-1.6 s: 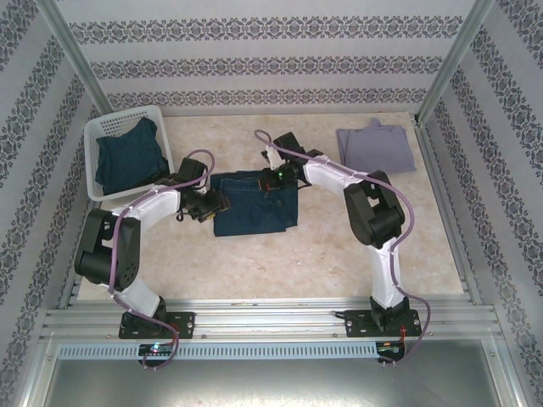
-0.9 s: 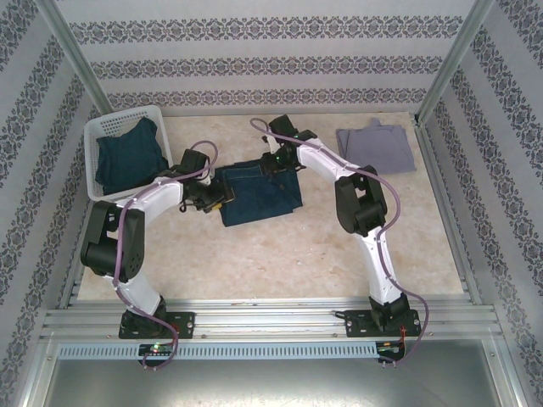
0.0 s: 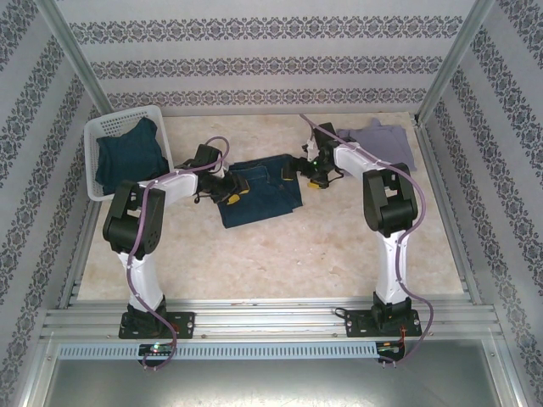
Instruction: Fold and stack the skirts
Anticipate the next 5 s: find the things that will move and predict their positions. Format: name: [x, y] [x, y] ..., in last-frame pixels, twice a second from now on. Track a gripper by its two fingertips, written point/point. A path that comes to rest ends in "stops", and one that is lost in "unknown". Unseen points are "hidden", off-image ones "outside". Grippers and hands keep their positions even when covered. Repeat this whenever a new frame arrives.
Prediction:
dark denim skirt with stitched pocket: [260, 191] [258, 191] [256, 192] [263, 188] [309, 160] [345, 149] [358, 140] [372, 131] [378, 136] [381, 143] [381, 143]
robot's left gripper: [238, 197]/[247, 190] [238, 199]/[247, 193] [239, 200]/[247, 193] [234, 195]/[244, 187] [195, 187]/[215, 169] [180, 198]/[203, 180] [172, 199]/[196, 180] [167, 199]/[191, 180] [166, 201]/[190, 183] [159, 192]/[185, 173] [152, 194]/[179, 176]
robot's right gripper: [285, 179]/[307, 186] [270, 184]/[289, 191] [266, 190]/[273, 193] [282, 188]/[283, 188] [325, 143]/[326, 143] [365, 137]/[366, 137] [376, 130]/[377, 130] [378, 119]/[379, 119] [390, 139]/[416, 138] [390, 107]/[416, 115] [383, 125]/[403, 140]

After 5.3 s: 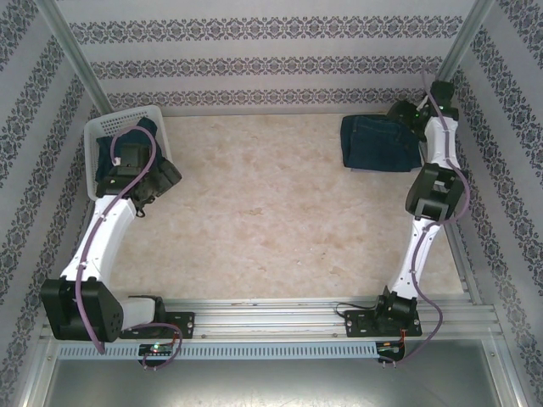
button-front denim skirt: [130, 158] [130, 158] [131, 155] [163, 153] [238, 159] [271, 188] [278, 200] [271, 194] [258, 182] [257, 179] [263, 182]
robot's left gripper: [145, 195]/[171, 176] [122, 176]/[147, 156] [129, 152]/[151, 137] [138, 129]/[140, 128] [212, 98]/[215, 98] [225, 198]/[246, 200] [244, 218]/[266, 228] [252, 221]/[262, 227] [206, 158]/[207, 159] [164, 138]/[165, 138] [198, 111]/[200, 111]
robot's right gripper: [395, 115]/[415, 131] [397, 122]/[414, 140] [373, 93]/[394, 111] [336, 123]/[356, 140] [342, 128]/[358, 146] [316, 166]/[338, 180] [328, 182]/[347, 201] [328, 173]/[334, 187] [328, 137]/[328, 137] [324, 135]/[325, 135] [322, 122]/[324, 123]

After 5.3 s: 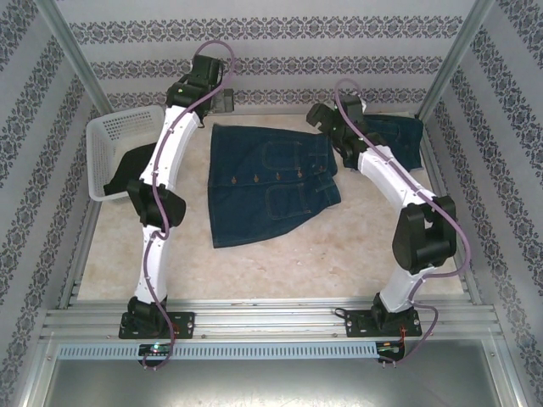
robot's left gripper: [192, 101]/[223, 100] [219, 184]/[246, 174] [225, 231]/[246, 214] [218, 230]/[239, 213] [216, 222]/[239, 207] [222, 237]/[243, 221] [214, 231]/[234, 214] [195, 252]/[213, 229] [197, 254]/[211, 229] [196, 254]/[211, 228] [191, 262]/[208, 236]
robot's right gripper: [316, 113]/[339, 129] [328, 168]/[349, 184] [322, 187]/[338, 205] [325, 151]/[342, 169] [317, 184]/[322, 188] [322, 211]/[323, 212] [319, 209]/[331, 218] [330, 209]/[350, 228] [327, 216]/[339, 232] [326, 221]/[333, 231] [330, 228]/[333, 232]

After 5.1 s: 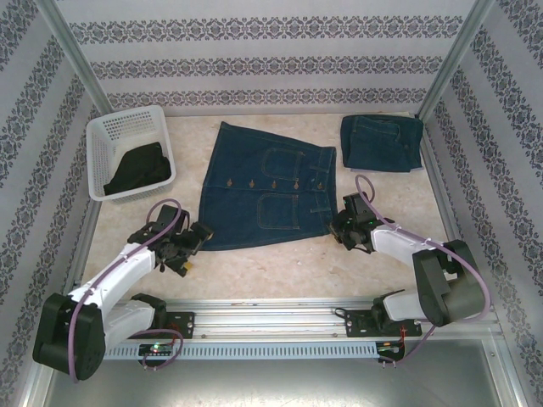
button-front denim skirt: [263, 190] [263, 190] [263, 187] [263, 178] [263, 168] [262, 160] [264, 161] [264, 164] [262, 166] [261, 193] [260, 204]
robot's left gripper: [192, 263]/[209, 238] [200, 253]/[208, 241] [202, 243]/[202, 243] [194, 176]/[195, 175] [214, 133]/[215, 133] [216, 110]/[217, 110] [213, 116]/[227, 110] [219, 135]/[242, 123] [225, 168]/[245, 155] [213, 214]/[235, 199] [197, 180]/[217, 174]
robot's right gripper: [331, 228]/[332, 231] [331, 228]/[331, 229] [331, 226]/[332, 227] [334, 190]/[334, 190] [332, 170]/[332, 170] [334, 157]/[334, 157] [329, 144]/[335, 156] [313, 136]/[328, 157] [299, 154]/[315, 173] [294, 184]/[314, 199] [318, 178]/[340, 189]

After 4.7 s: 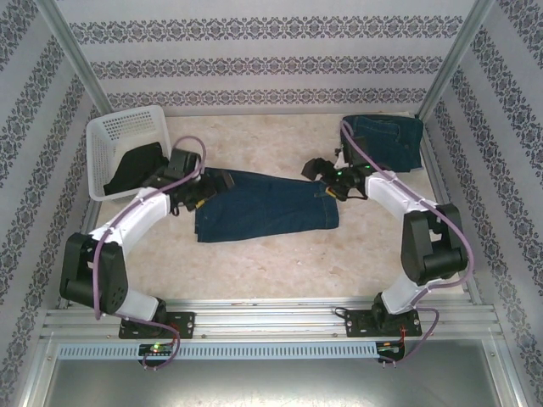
robot's left gripper: [204, 199]/[228, 185] [201, 176]/[217, 173] [203, 170]/[216, 169] [208, 173]/[209, 173] [194, 175]/[195, 175] [193, 172]/[204, 169] [209, 184]/[234, 172] [212, 223]/[235, 208] [227, 218]/[246, 200] [221, 235]/[239, 216] [220, 234]/[238, 214]
robot's right gripper: [305, 175]/[326, 190] [318, 180]/[340, 190] [317, 183]/[339, 193] [322, 189]/[325, 190] [321, 183]/[322, 183] [316, 180]/[324, 183] [293, 177]/[315, 188] [293, 201]/[316, 213] [253, 175]/[273, 187] [248, 167]/[266, 180] [240, 162]/[259, 175]

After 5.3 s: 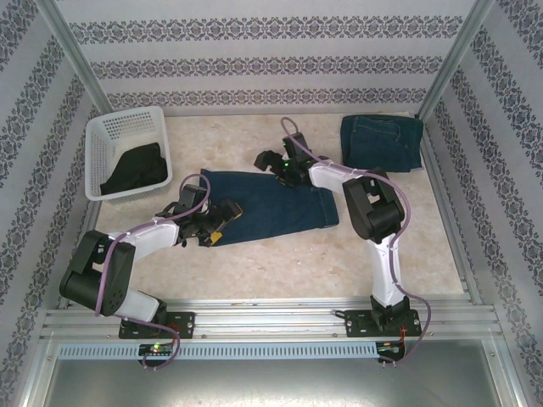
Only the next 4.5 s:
button-front denim skirt: [261, 206] [261, 206] [261, 206] [261, 206] [264, 205] [276, 205] [283, 205] [280, 205] [275, 206] [274, 207]
robot's left gripper: [220, 234]/[238, 215] [223, 226]/[242, 207] [211, 212]/[233, 197] [210, 215]/[233, 201] [211, 215]/[233, 201] [216, 216]/[237, 201] [214, 214]/[235, 201] [230, 216]/[243, 207] [229, 217]/[243, 207] [220, 217]/[236, 206]
robot's right gripper: [260, 164]/[279, 177] [306, 155]/[329, 165] [322, 197]/[343, 204] [317, 202]/[333, 213] [304, 198]/[311, 205] [319, 200]/[321, 201] [330, 181]/[333, 181] [302, 184]/[305, 184] [276, 193]/[279, 193] [247, 195]/[271, 200]

